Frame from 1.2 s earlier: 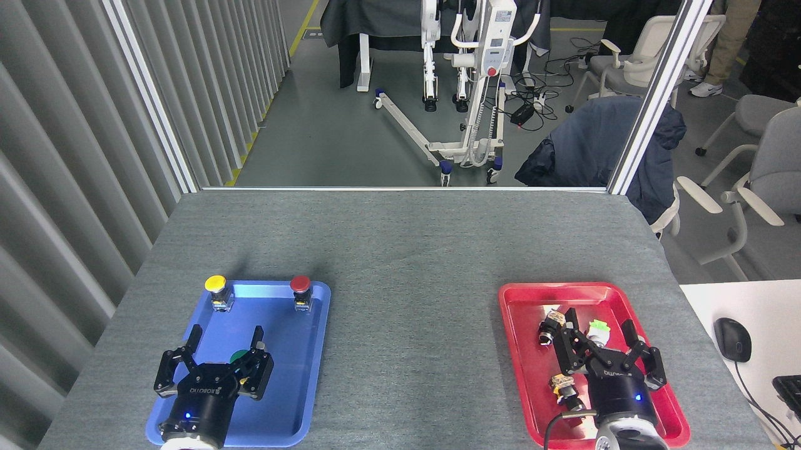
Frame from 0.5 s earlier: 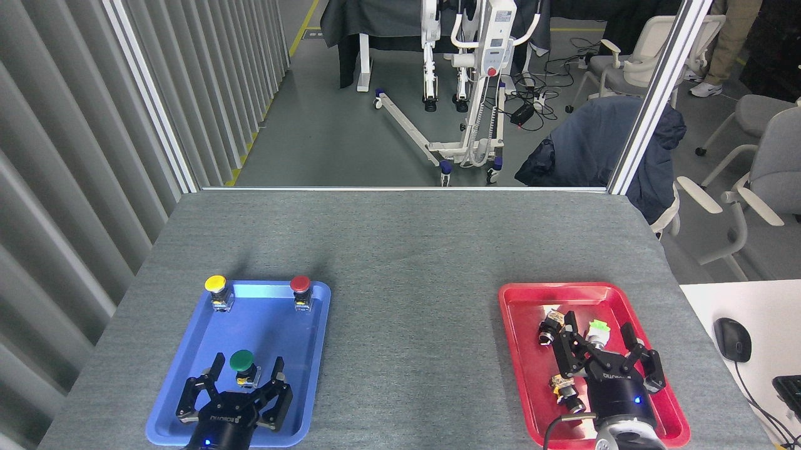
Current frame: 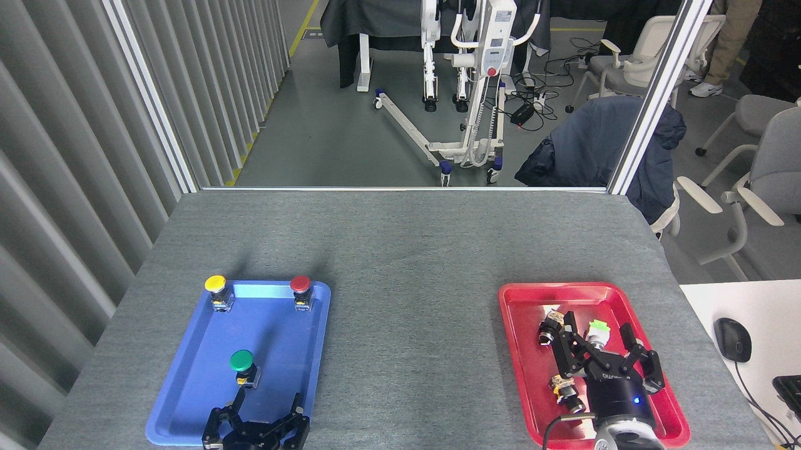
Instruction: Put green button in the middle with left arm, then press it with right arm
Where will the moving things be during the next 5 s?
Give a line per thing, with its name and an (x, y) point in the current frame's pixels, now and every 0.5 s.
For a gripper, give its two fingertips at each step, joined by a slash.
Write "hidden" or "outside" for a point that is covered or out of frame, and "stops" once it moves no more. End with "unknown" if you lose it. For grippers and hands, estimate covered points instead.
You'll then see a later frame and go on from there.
green push button: (244, 368) (244, 368) (245, 366) (258, 349) (369, 339) (432, 353) (432, 365) stops
robot's left gripper: (244, 387)/(294, 391) (233, 373)/(282, 373) (245, 367)/(268, 366) (254, 347)/(254, 347) (410, 319)/(410, 319) (423, 346)/(454, 373) (413, 349)/(449, 380) (341, 353)/(383, 383) (237, 327)/(288, 341) (225, 328)/(277, 338) (222, 328)/(275, 337)
robot's right gripper: (623, 321)/(570, 312) (622, 320)/(570, 311) (622, 319)/(570, 310) (623, 320)/(570, 311) (624, 320)/(571, 311) (625, 320)/(572, 311) (625, 321)/(572, 312) (590, 303)/(584, 302) (490, 303)/(490, 303) (446, 329)/(446, 329) (425, 339)/(425, 339)

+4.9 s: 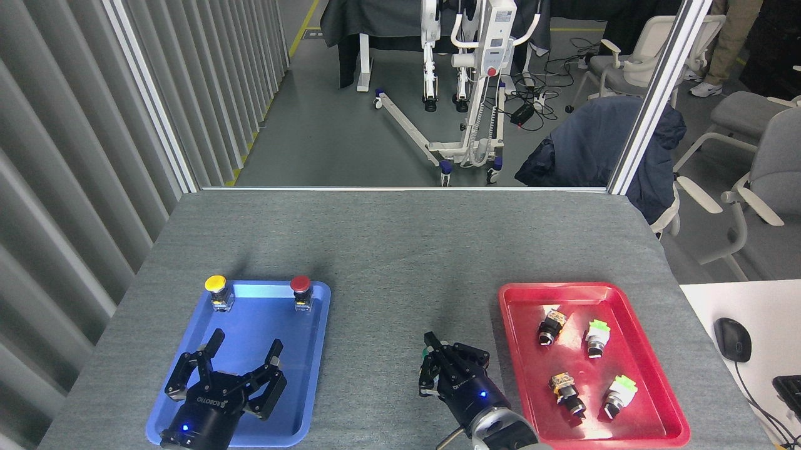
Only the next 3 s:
robot's right gripper: (427, 335)/(427, 335) (425, 348)/(425, 348) (426, 345)/(426, 345) (501, 296)/(455, 301) (612, 344)/(560, 333) (634, 325)/(578, 320) (625, 322)/(568, 320)

